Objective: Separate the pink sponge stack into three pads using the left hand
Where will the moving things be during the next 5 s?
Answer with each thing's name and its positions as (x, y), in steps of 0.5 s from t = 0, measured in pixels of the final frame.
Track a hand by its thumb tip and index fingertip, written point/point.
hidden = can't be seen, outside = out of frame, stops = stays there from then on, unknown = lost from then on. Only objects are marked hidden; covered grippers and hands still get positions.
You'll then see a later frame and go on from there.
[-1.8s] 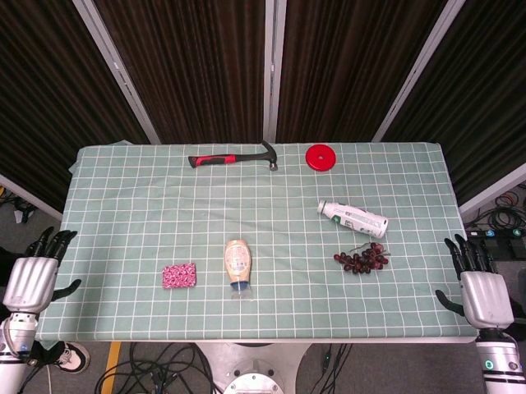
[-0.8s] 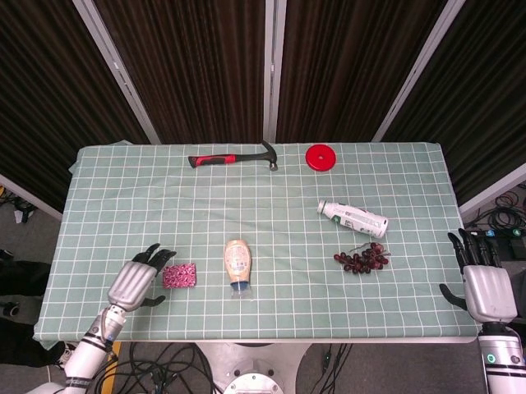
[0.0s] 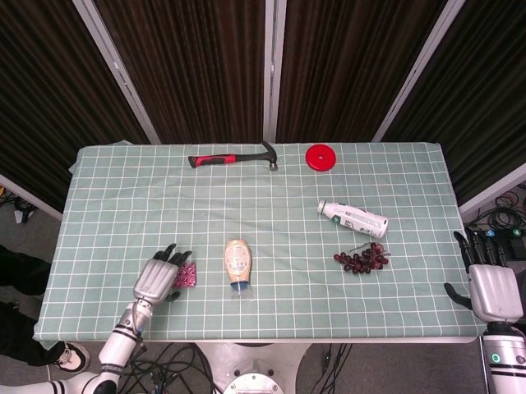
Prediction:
pink patterned sponge pad: (179, 275) (179, 275) (179, 275) (179, 275) (179, 275) (177, 270) (164, 253) (154, 244) stops
left robot hand: (179, 293)/(192, 252) (179, 291)/(189, 249) (181, 290)/(190, 249) (182, 289)/(190, 248) (183, 288)/(190, 247) (180, 283)/(186, 241) (167, 266)/(171, 224) (160, 257)/(163, 216) (171, 274)/(178, 232) (178, 289)/(185, 247) (179, 292)/(184, 250)

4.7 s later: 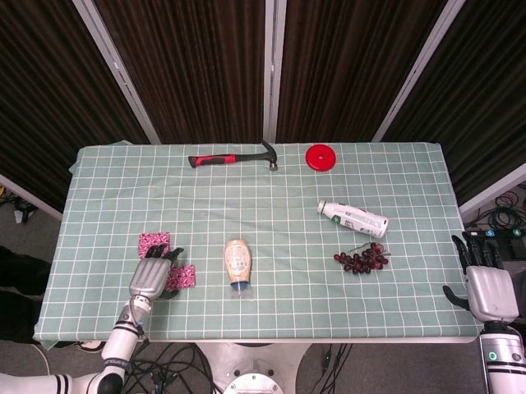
pink patterned sponge pad: (178, 277) (178, 277) (178, 277) (178, 277) (179, 276) (178, 274) (164, 267) (143, 267) (133, 273) stops
left robot hand: (178, 291)/(183, 250) (179, 292)/(184, 250) (182, 293)/(187, 252) (183, 290)/(186, 249) (182, 289)/(184, 248) (182, 287)/(183, 246) (168, 279)/(167, 237) (148, 280)/(144, 238) (137, 286)/(134, 245) (135, 287)/(131, 246) (115, 254)/(110, 211)

